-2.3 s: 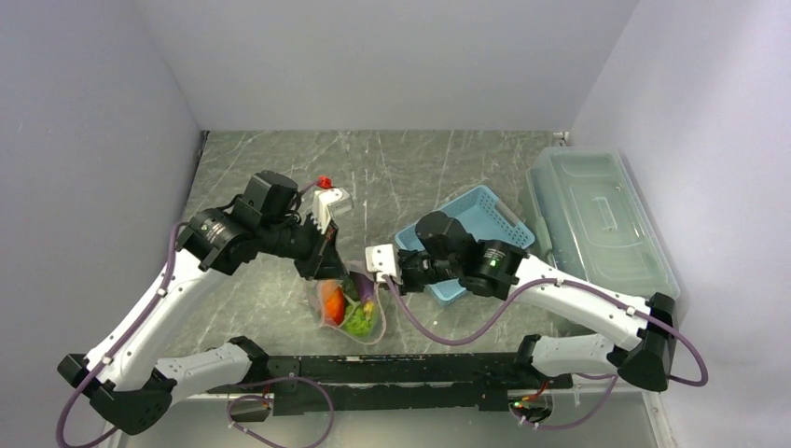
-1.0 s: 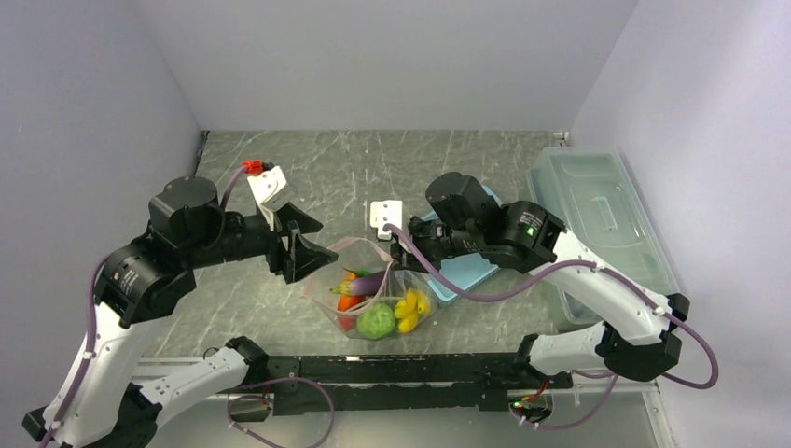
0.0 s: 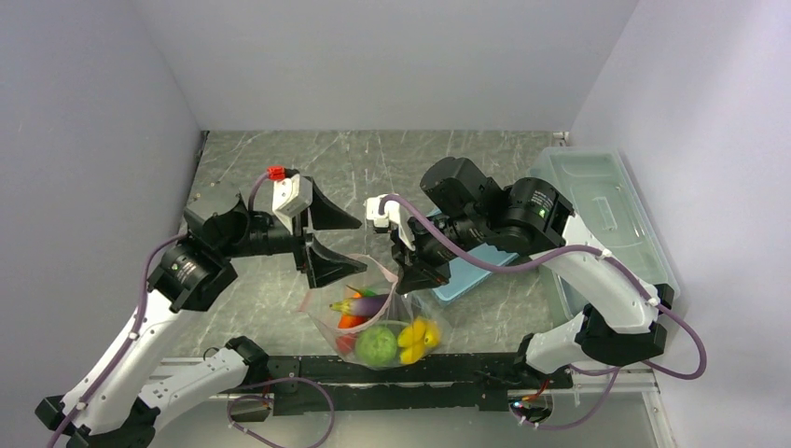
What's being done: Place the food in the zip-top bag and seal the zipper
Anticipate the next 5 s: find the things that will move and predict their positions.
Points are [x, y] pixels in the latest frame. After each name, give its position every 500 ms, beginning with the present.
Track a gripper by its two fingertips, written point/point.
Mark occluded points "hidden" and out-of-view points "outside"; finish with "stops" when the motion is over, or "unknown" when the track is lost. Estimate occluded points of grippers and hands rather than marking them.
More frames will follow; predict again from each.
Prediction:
clear zip-top bag of toy food: [373, 317] [371, 316] [365, 312] [359, 303] [352, 295] [345, 287] [343, 289] [341, 291] [342, 292] [347, 292] [350, 292]
robot's left gripper: [361, 224]/[366, 265] [381, 235]/[373, 276] [385, 259]/[369, 297] [373, 260]/[363, 301] [365, 244]/[366, 285] [360, 245]/[366, 281] [355, 255]/[359, 271] [356, 265]/[356, 265] stops
robot's right gripper: [398, 289]/[398, 286] [396, 293]/[396, 290] [389, 283]/[389, 279] [380, 268]/[381, 265] [368, 261]/[370, 258] [360, 252]/[362, 249] [360, 250]/[362, 248] [360, 252]/[368, 242] [387, 263]/[395, 234] [378, 269]/[384, 237] [367, 257]/[370, 237]

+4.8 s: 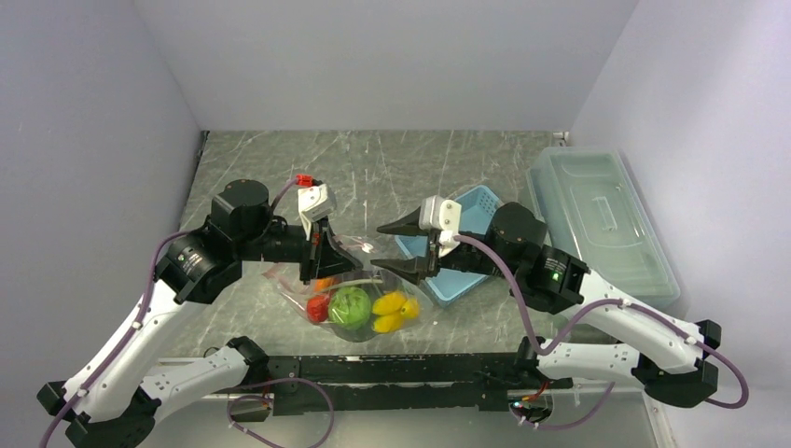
clear zip-top bag of toy food: [350, 292] [351, 293] [353, 293] [354, 293] [352, 310] [351, 314] [350, 316] [347, 310] [349, 307] [350, 305] [353, 297]
robot's left gripper: [362, 266]/[362, 266] [362, 267]/[362, 267] [362, 270]/[362, 271] [357, 254]/[360, 277] [350, 233]/[357, 270] [345, 224]/[353, 267] [347, 226]/[353, 267] [348, 235]/[352, 264] [352, 247]/[353, 254] stops
robot's right gripper: [371, 259]/[376, 230] [365, 254]/[366, 244] [363, 250]/[363, 250] [369, 256]/[369, 256] [364, 266]/[364, 266] [364, 276]/[364, 276] [357, 274]/[357, 274] [355, 265]/[355, 265] [355, 262]/[355, 262] [357, 261]/[357, 261] [361, 254]/[361, 254]

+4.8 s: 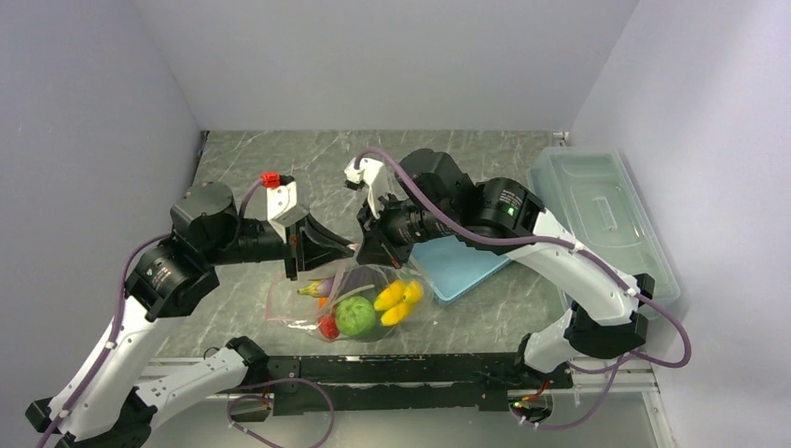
clear zip-top bag of toy food: [350, 302] [358, 287] [390, 265] [405, 253] [421, 244] [428, 241] [419, 240] [404, 239] [398, 256] [391, 265] [387, 266]
robot's left gripper: [354, 249]/[354, 250] [352, 246]/[352, 247] [352, 247]/[352, 247] [350, 250]/[350, 250] [346, 254]/[346, 254] [342, 256]/[342, 256] [330, 230]/[345, 272] [327, 190]/[348, 235] [344, 181]/[361, 229] [362, 207]/[370, 253] [365, 223]/[373, 265]
robot's right gripper: [359, 257]/[359, 257] [371, 243]/[371, 243] [394, 221]/[394, 221] [422, 203]/[422, 203] [457, 186]/[457, 186] [466, 184]/[466, 184] [463, 184]/[463, 184] [444, 192]/[444, 192] [419, 209]/[419, 209] [400, 220]/[400, 220] [400, 219]/[400, 219]

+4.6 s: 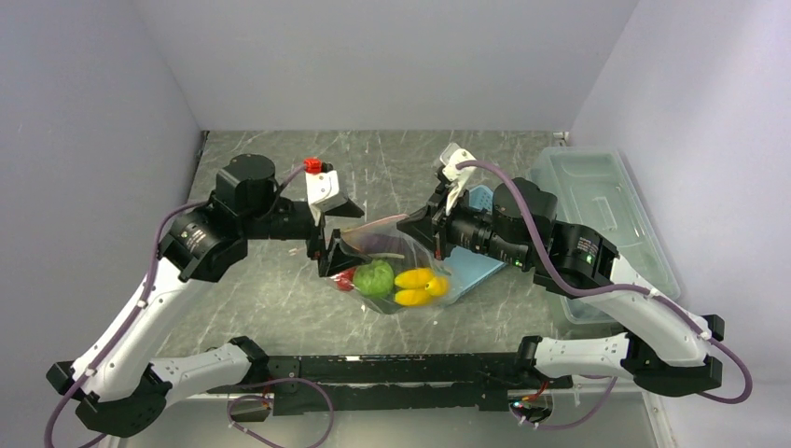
clear zip-top bag of toy food: [388, 266] [387, 266] [386, 265] [379, 260] [351, 237] [326, 216] [304, 204] [288, 198] [306, 207] [340, 233] [342, 243]
robot's left gripper: [364, 214]/[372, 258] [366, 225]/[372, 265] [376, 247]/[376, 247] [373, 239]/[373, 239] [349, 216]/[349, 216] [328, 190]/[328, 190] [302, 167]/[302, 167] [273, 158]/[273, 158] [314, 183]/[314, 183] [346, 226]/[346, 226] [350, 250]/[354, 255]
robot's right gripper: [399, 221]/[399, 221] [400, 219]/[400, 219] [400, 220]/[400, 220] [402, 221]/[406, 217] [416, 210]/[434, 194] [417, 209]/[436, 194] [419, 215]/[437, 200] [426, 231]/[442, 214] [446, 242]/[461, 225] [445, 248]/[460, 230] [435, 248]/[453, 229]

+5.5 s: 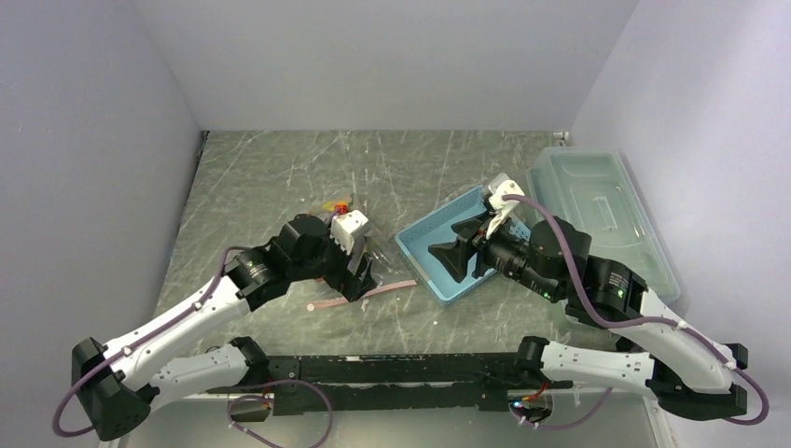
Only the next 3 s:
robot's left gripper: [351, 259]/[375, 283] [337, 239]/[367, 260] [337, 211]/[370, 235] [284, 204]/[321, 211] [276, 219]/[313, 223] [280, 228]/[315, 234] [282, 228]/[317, 235]
robot's right gripper: [430, 245]/[451, 225] [426, 245]/[451, 224] [414, 238]/[442, 217] [440, 215]/[468, 206] [453, 217]/[482, 209] [440, 248]/[469, 226] [436, 248]/[464, 223]

